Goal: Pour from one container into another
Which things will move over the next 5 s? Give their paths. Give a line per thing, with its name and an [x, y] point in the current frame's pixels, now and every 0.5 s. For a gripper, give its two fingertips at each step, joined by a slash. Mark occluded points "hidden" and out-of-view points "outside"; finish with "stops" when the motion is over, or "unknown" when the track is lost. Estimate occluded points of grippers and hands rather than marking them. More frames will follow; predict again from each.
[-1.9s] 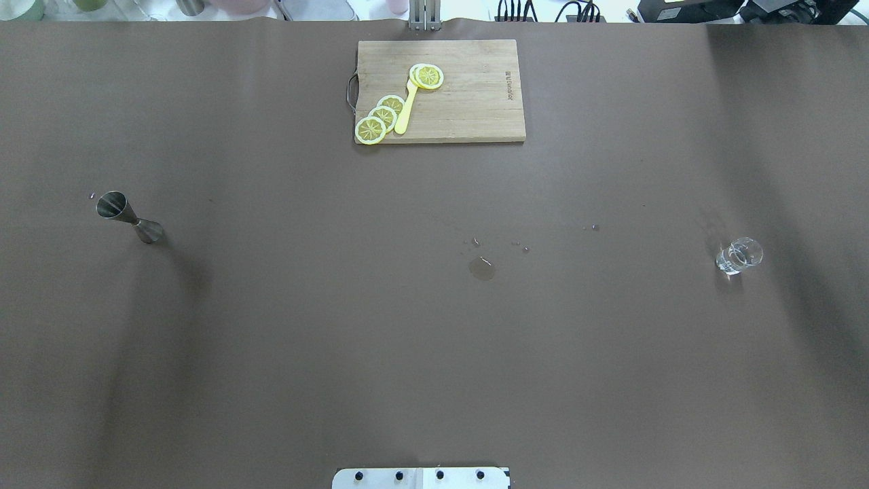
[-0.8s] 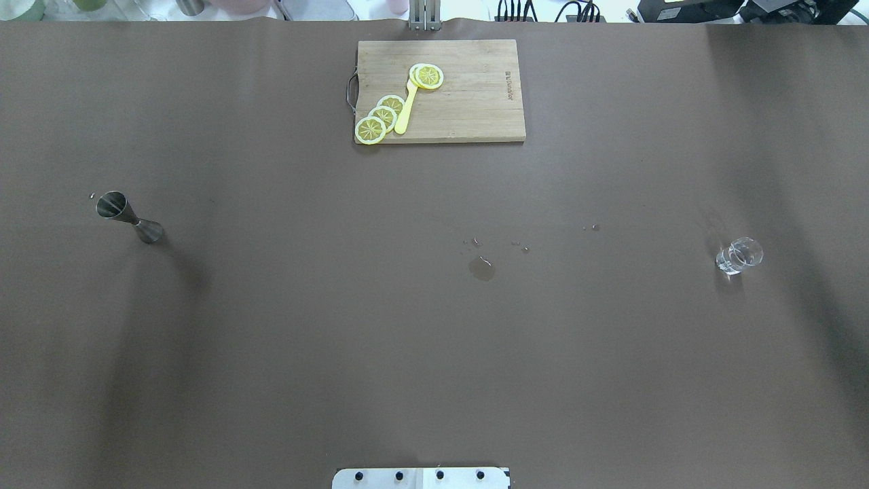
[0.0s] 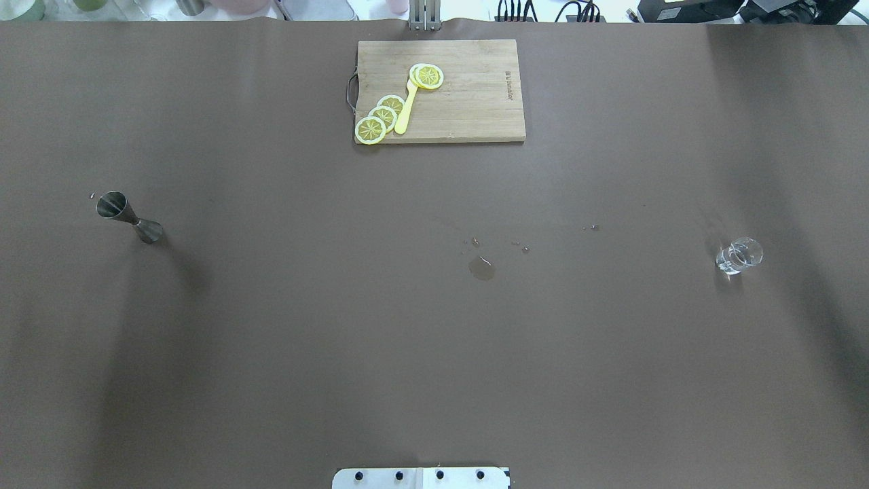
robot's left gripper: outside outside outside outside/[9, 131] [24, 127]/[82, 142] [57, 142]/[116, 159] [50, 162]/[107, 175] [50, 189]/[107, 197] [64, 199]/[119, 206] [83, 197]/[137, 203] [76, 213]/[128, 218]
robot's right gripper: outside outside [861, 191]/outside [795, 205]/[832, 185] [794, 213]/[831, 185] [784, 215]/[819, 186] [769, 216]/[805, 189] [743, 228]/[779, 205] [723, 245]/[759, 222] [721, 257]/[754, 233] [718, 258]/[751, 231]

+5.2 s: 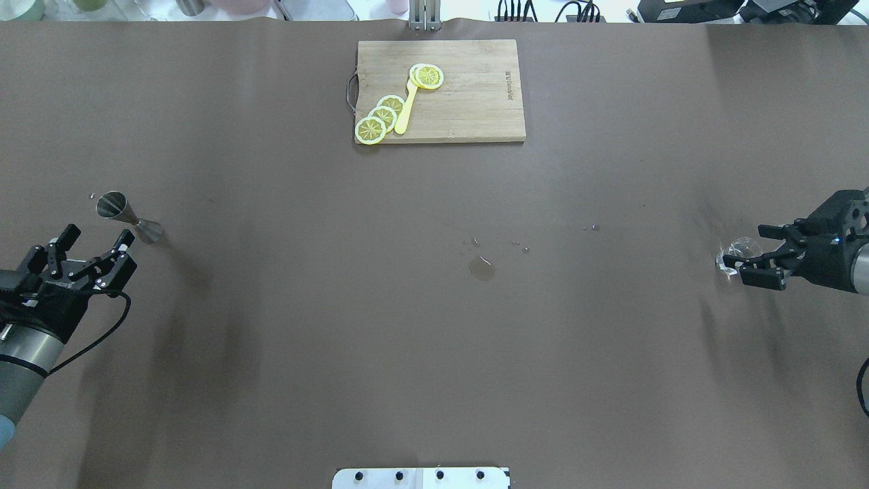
small clear glass cup: [739, 255] [739, 255] [739, 255] [739, 255] [739, 255] [739, 256] [739, 257] [740, 258] [735, 253] [728, 214] [718, 180]
robot's left gripper: [79, 228]/[130, 233] [79, 234]/[131, 239] [88, 236]/[140, 241] [100, 238]/[149, 239] [93, 228]/[143, 229] [98, 216]/[149, 215] [102, 201]/[153, 199] [106, 199]/[156, 197] [110, 203]/[159, 200] [112, 206]/[158, 203] [124, 202]/[146, 200]
robot's right gripper: [723, 260]/[756, 232] [733, 262]/[763, 234] [727, 257]/[757, 229] [720, 257]/[750, 230] [714, 266]/[742, 239] [716, 268]/[740, 243] [717, 266]/[738, 245] [721, 262]/[736, 245] [716, 263]/[731, 245] [714, 231]/[728, 213] [691, 189]/[703, 169]

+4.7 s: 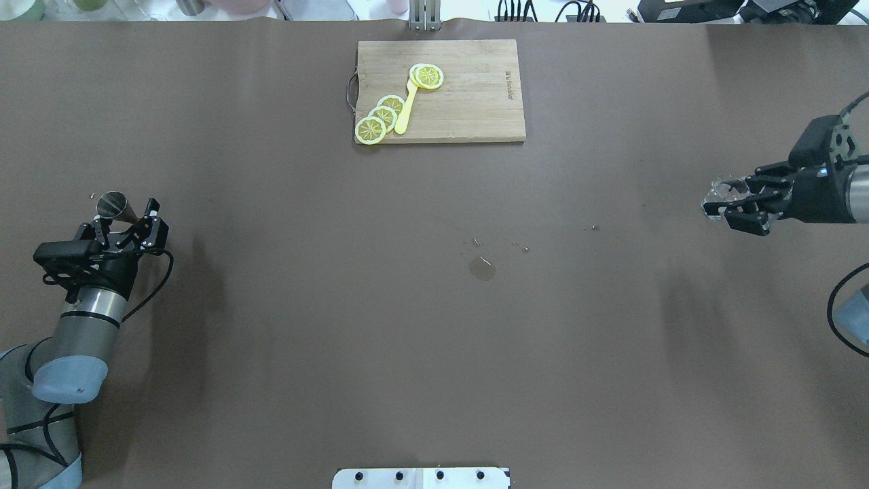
steel jigger: [130, 217] [127, 214] [123, 211] [145, 204] [195, 199] [259, 192] [326, 182] [394, 171] [424, 165] [432, 158] [440, 152]
small clear glass cup: [725, 197] [715, 171] [704, 145] [673, 140] [657, 136] [646, 130] [633, 126] [620, 122] [606, 125] [587, 131] [570, 136]
robot's left gripper: [114, 206]/[156, 203] [129, 201]/[139, 200] [131, 200]/[141, 199] [153, 195]/[163, 194] [200, 192]/[210, 194] [268, 184]/[278, 187] [335, 168]/[344, 173] [397, 168]/[404, 175] [433, 169]/[438, 178] [448, 171]/[451, 180] [441, 160]/[443, 169]
robot's right gripper: [705, 211]/[718, 192] [689, 184]/[700, 163] [678, 161]/[687, 136] [652, 168]/[657, 142] [640, 159]/[644, 133] [636, 154]/[641, 127] [626, 149]/[632, 123] [608, 145]/[614, 118] [592, 151]/[598, 124] [577, 157]/[582, 130] [559, 165]/[564, 138]

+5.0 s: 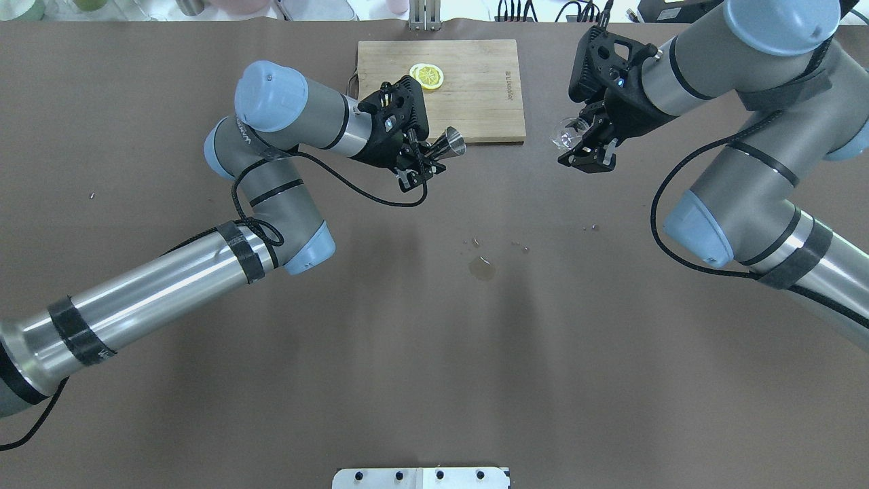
steel jigger: [439, 152] [460, 156] [481, 165] [491, 179] [490, 186] [494, 189] stops
small clear glass cup: [570, 136] [562, 142] [554, 146] [546, 151] [542, 156] [539, 163] [536, 171] [532, 176] [530, 179] stops
robot's left gripper: [441, 160]/[443, 169] [455, 160]/[457, 169] [483, 173]/[484, 183] [495, 187]/[496, 197] [495, 195]/[496, 205] [503, 196]/[504, 206] stops
robot's right gripper: [561, 164]/[566, 137] [552, 174]/[557, 147] [546, 175]/[551, 148] [541, 180]/[545, 153] [536, 185]/[539, 158] [534, 196]/[536, 169] [537, 200]/[537, 173] [535, 203]/[534, 175] [535, 207]/[532, 180] [542, 210]/[538, 183] [546, 204]/[541, 177]

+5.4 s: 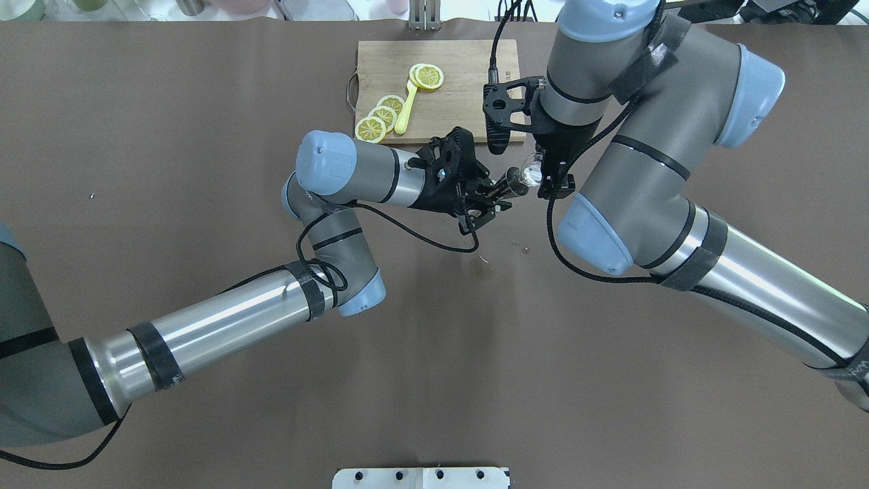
steel jigger: [502, 189] [502, 189] [502, 189] [503, 187] [508, 183] [500, 173] [467, 169] [416, 173] [340, 190] [228, 218] [145, 224]
small clear glass cup: [534, 175] [531, 171] [532, 167] [547, 162] [577, 154] [633, 145] [691, 148] [740, 155] [774, 160] [791, 162] [787, 161]
robot's left gripper: [508, 195]/[509, 205] [508, 195]/[509, 205] [508, 195]/[509, 205] [508, 194]/[509, 204] [513, 188]/[515, 198] [512, 176]/[514, 186] [478, 166]/[481, 176] [426, 168]/[431, 178] [357, 178]/[363, 187] [245, 212]/[253, 219] [153, 216]/[164, 221]
robot's right gripper: [542, 199]/[537, 172] [538, 196]/[534, 169] [541, 194]/[535, 167] [550, 189]/[546, 161] [573, 186]/[571, 156] [622, 169]/[625, 139] [678, 174]/[684, 146] [722, 171]/[733, 145] [755, 172]/[769, 150] [771, 169]/[787, 148] [765, 167]/[782, 148]

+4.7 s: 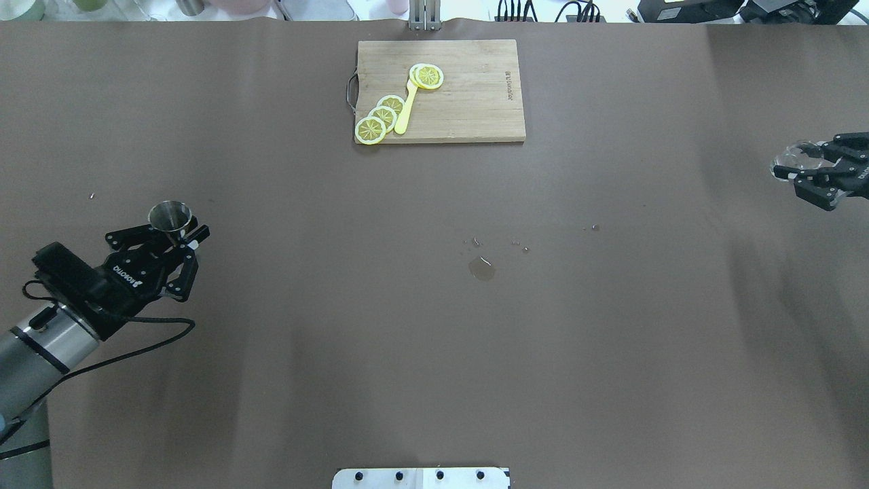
steel jigger: [181, 228] [124, 222] [111, 223] [111, 223] [113, 224] [118, 225] [128, 222] [135, 220] [140, 220] [144, 221] [147, 225]
small clear glass cup: [796, 162] [782, 160] [756, 178] [738, 198] [734, 202] [731, 205] stops
robot's left gripper: [201, 219]/[211, 226] [134, 209]/[145, 213] [124, 210]/[135, 212] [121, 213]/[133, 214] [121, 217]/[132, 218] [121, 214]/[132, 214] [135, 211]/[146, 211] [140, 208]/[151, 208] [146, 208]/[157, 208] [149, 209]/[160, 209] [146, 209]/[166, 209]
robot's right gripper: [773, 169]/[790, 149] [759, 167]/[775, 150] [737, 181]/[753, 167] [718, 201]/[733, 187] [714, 207]/[728, 194] [710, 211]/[725, 197] [709, 213]/[723, 198] [707, 213]/[721, 197] [707, 220]/[733, 192] [712, 220]/[738, 191] [757, 235]/[781, 206]

